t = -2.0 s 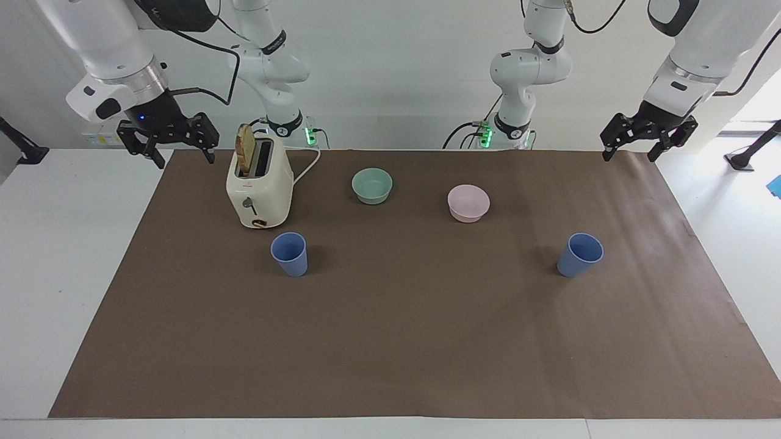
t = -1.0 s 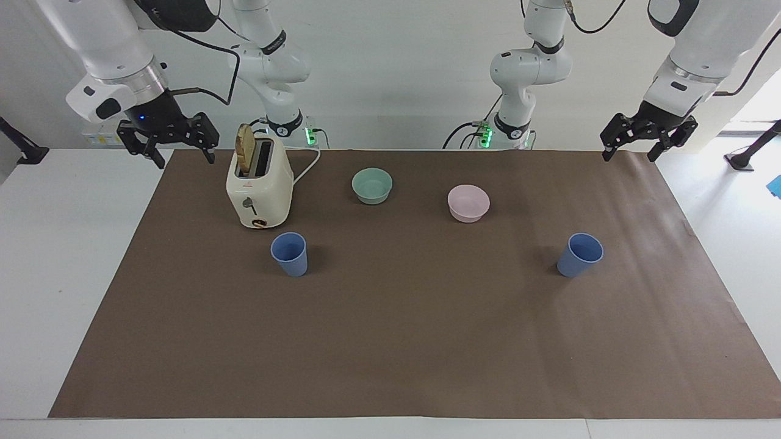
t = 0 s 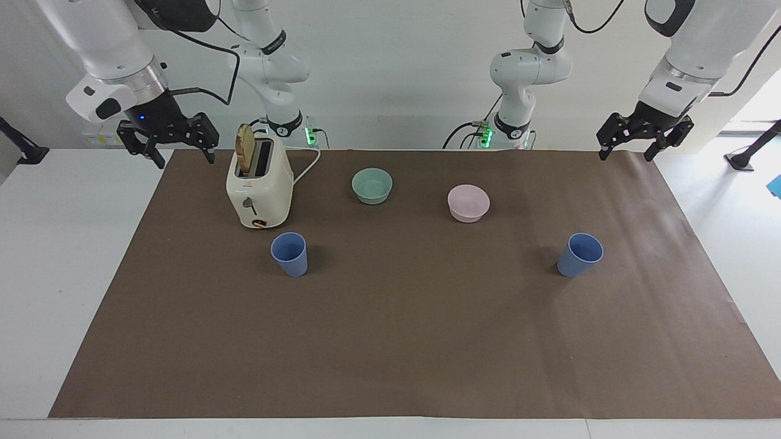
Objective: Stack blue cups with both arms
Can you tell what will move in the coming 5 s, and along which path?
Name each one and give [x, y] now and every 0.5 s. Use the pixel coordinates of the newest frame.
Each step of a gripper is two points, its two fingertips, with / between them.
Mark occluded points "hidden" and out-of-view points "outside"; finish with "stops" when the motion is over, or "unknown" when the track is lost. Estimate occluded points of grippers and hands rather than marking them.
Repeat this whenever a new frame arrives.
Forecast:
blue cup: [580, 255] [580, 255] [580, 255] [580, 255] [579, 255] [578, 253] [576, 250] [478, 242] [439, 244] stops
robot's left gripper: [605, 158]/[648, 159] [599, 188]/[640, 191] [597, 216]/[635, 220] [586, 246]/[617, 250] [588, 254]/[604, 256] [594, 256]/[595, 256] [582, 252]/[584, 252] [499, 243]/[501, 243] [454, 245]/[455, 245] [452, 248]/[454, 248] [442, 248]/[467, 248]

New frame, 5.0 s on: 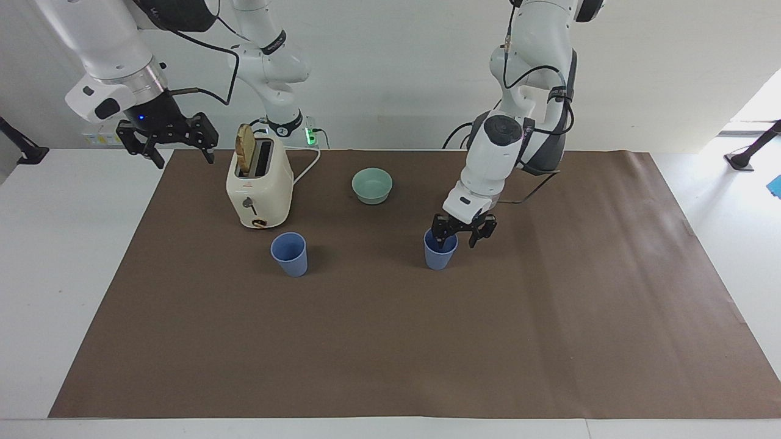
blue cup: [289, 254] [289, 254] [289, 254] [289, 254] [288, 254] [290, 251] [315, 238] [366, 220] [414, 205] [431, 207] [448, 226]
robot's left gripper: [442, 248]/[466, 248] [487, 228]/[524, 228] [558, 206]/[599, 208] [583, 181]/[626, 184] [588, 171]/[631, 173] [595, 171]/[638, 172] [594, 165]/[636, 167] stops
robot's right gripper: [164, 165]/[210, 161] [170, 174]/[216, 170] [223, 218]/[264, 213] [245, 255]/[282, 250] [257, 257]/[283, 253] [271, 256]/[273, 256] [287, 237]/[289, 236] [345, 217]/[347, 217] [394, 203]/[396, 203] [423, 214]/[425, 213] [432, 227]/[434, 226]

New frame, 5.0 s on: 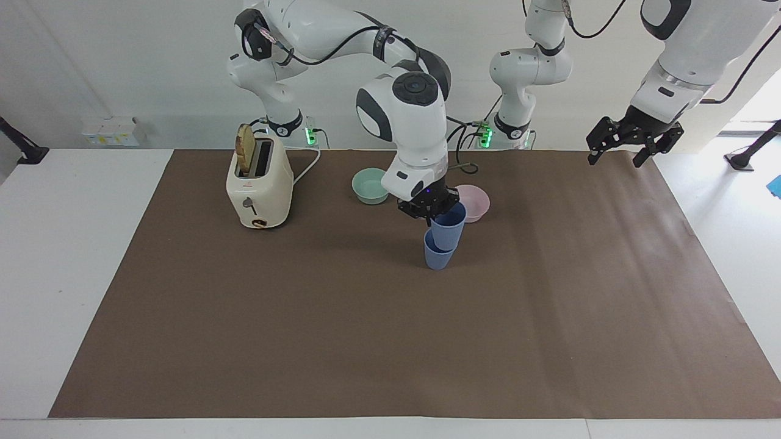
blue cup: [448, 226] [451, 228] [444, 224] [443, 232] [442, 233] [444, 242] stops
robot's right gripper: [432, 226]/[434, 226] [431, 226]/[433, 226] [426, 223]/[428, 223] [424, 231]/[427, 231] [420, 232]/[426, 232] [397, 234]/[432, 232] [327, 215]/[369, 215] [230, 189]/[276, 189] [181, 171]/[226, 171] [195, 161]/[239, 161] [200, 159]/[244, 159]

